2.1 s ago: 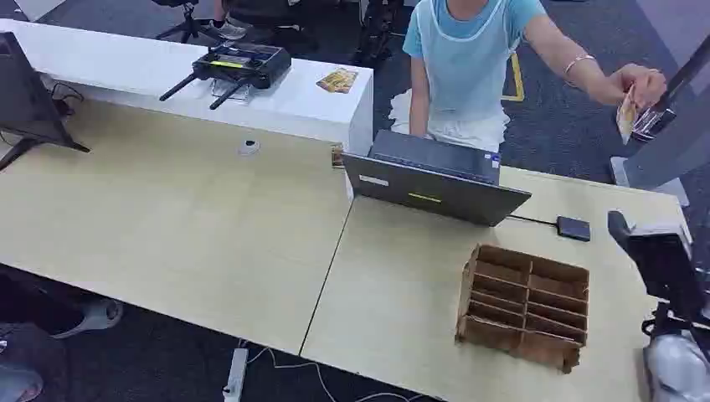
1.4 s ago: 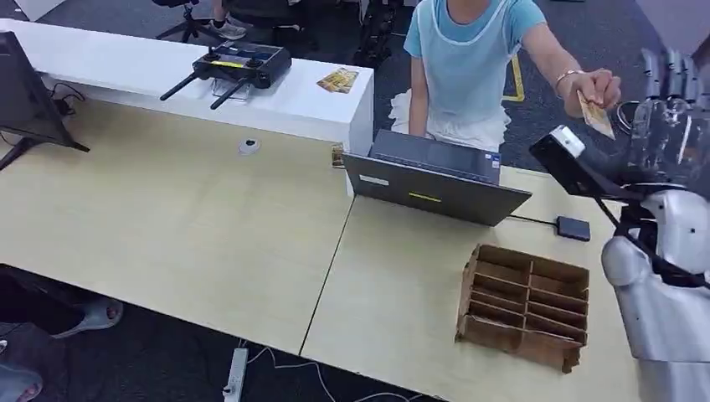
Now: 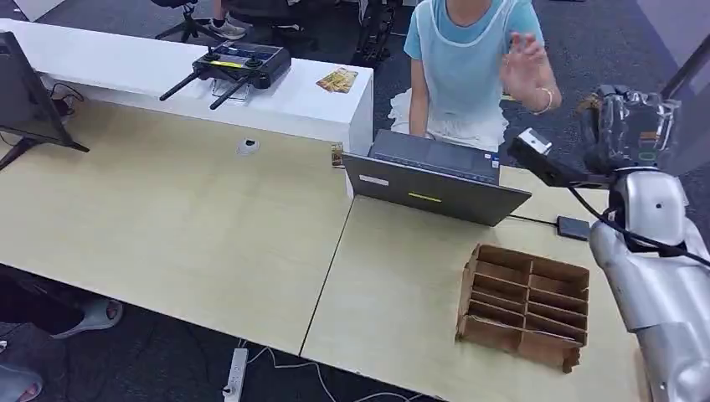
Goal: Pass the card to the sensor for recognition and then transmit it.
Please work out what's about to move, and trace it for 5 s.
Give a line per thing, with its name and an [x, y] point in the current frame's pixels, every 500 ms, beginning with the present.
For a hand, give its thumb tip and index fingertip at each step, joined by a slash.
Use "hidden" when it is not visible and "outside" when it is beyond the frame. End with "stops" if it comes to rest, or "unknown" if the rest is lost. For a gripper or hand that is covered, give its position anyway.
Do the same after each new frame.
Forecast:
yellow printed card: [591, 114] [643, 130] [674, 183] [699, 245] [706, 296] [702, 334] [695, 351] [685, 364] [683, 373] [682, 382] [681, 383]
robot hand: [590, 124]/[589, 102] [638, 139]/[645, 115] outside outside outside outside outside [703, 371]/[704, 358] [701, 380]/[703, 367] [699, 389]/[702, 376] [700, 391]/[705, 378]

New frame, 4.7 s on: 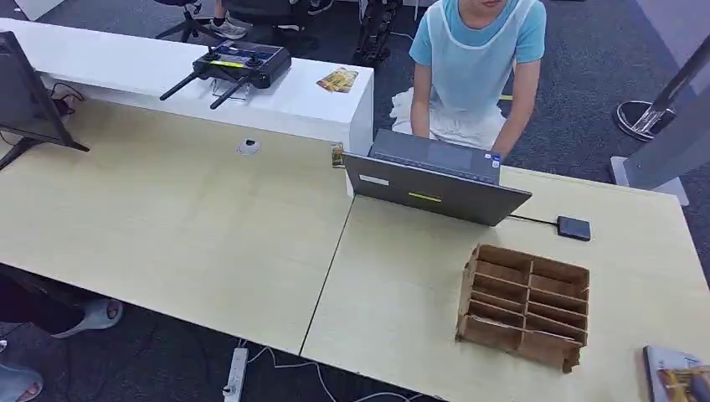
yellow printed card: [681, 384] [681, 383] [696, 356] hidden [685, 110] [599, 70] [532, 72] [516, 82] [511, 90] hidden hidden
robot hand: [700, 392]/[704, 379] [701, 390]/[705, 377] outside outside [688, 122]/[694, 94] [599, 81]/[607, 51] [536, 84]/[537, 52] [522, 95]/[521, 52] [517, 104]/[517, 49] [591, 208]/[597, 173] [665, 312]/[677, 297]
human hand on the right: outside outside outside outside outside [466, 142]/[462, 147] [481, 123]/[474, 129] [494, 106]/[488, 114] [506, 89]/[501, 101] outside outside

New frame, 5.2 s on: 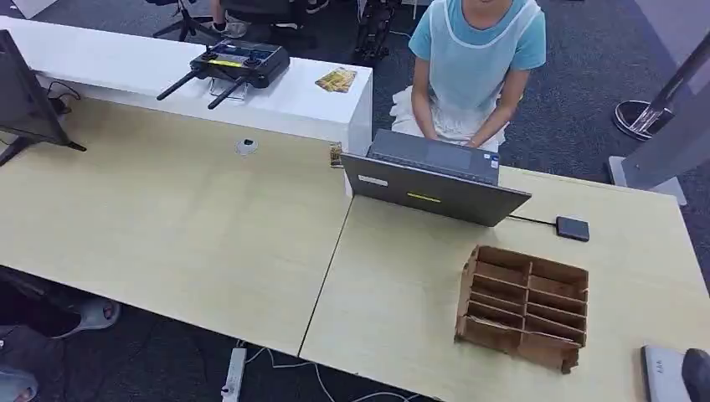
robot hand: [694, 353]/[708, 346] [608, 342]/[708, 339] [583, 352]/[678, 325] [590, 372]/[670, 334] [538, 389]/[577, 324] [532, 385]/[552, 315] [531, 368]/[549, 298] [527, 358]/[547, 290] [524, 353]/[548, 286] [524, 351]/[552, 287] [529, 353]/[558, 290]

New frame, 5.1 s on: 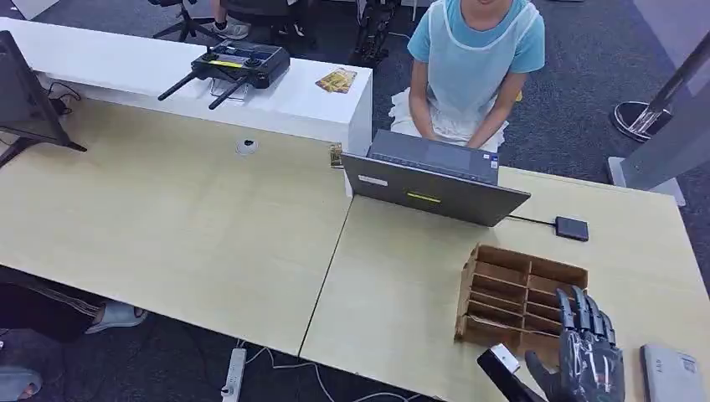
yellow printed card: [546, 336] [546, 336] [546, 336] [546, 336] [546, 336] [546, 336] [547, 339] [549, 336] [549, 327] [554, 335] [567, 309]
robot hand: [530, 353]/[559, 291] [536, 349]/[557, 299] [541, 348]/[555, 310] [547, 345]/[561, 316] [546, 349]/[560, 314] [549, 349]/[552, 329] [550, 348]/[554, 335] [551, 344]/[556, 332] [555, 340]/[557, 330] [556, 342]/[559, 331] [571, 318]/[573, 307]

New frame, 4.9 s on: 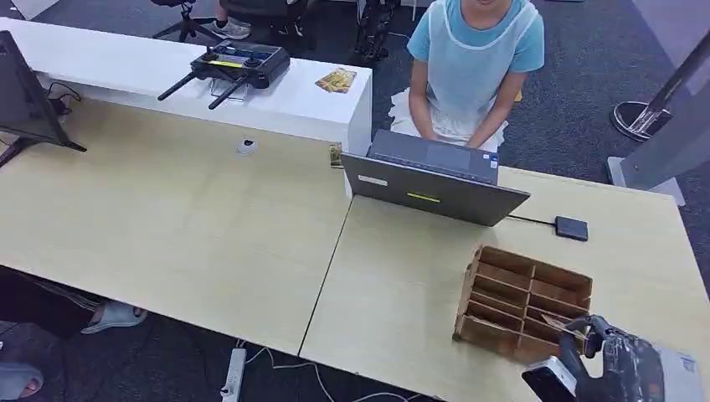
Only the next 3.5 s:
yellow printed card: [562, 328] [584, 237] hidden hidden hidden hidden hidden [518, 62]
robot hand: [566, 336]/[568, 325] [591, 244]/[593, 233] [584, 115]/[586, 102] [544, 20]/[546, 7] [523, 37]/[527, 21] [517, 51]/[522, 30] [513, 76]/[520, 21] [551, 36]/[574, 4]
human hand on the right: outside outside outside [488, 104]/[472, 110] [504, 102]/[488, 120] [506, 75]/[494, 85] [509, 66]/[497, 73] [529, 67]/[517, 74]

